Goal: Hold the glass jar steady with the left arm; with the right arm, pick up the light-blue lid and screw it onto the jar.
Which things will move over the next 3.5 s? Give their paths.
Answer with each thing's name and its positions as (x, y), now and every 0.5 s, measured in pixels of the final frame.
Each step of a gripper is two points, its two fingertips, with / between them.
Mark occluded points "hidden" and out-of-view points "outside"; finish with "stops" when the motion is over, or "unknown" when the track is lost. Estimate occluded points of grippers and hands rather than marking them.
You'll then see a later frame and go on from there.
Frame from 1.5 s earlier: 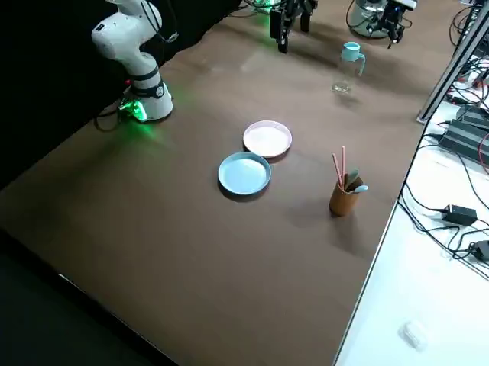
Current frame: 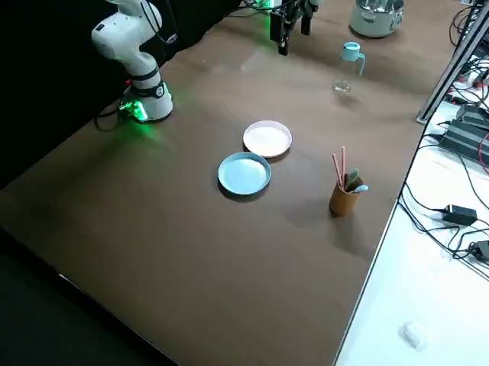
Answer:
left black gripper: (283, 54)/(306, 34) (285, 54)/(306, 34) (282, 62)/(302, 41) (278, 70)/(298, 48) (276, 76)/(295, 54) stops

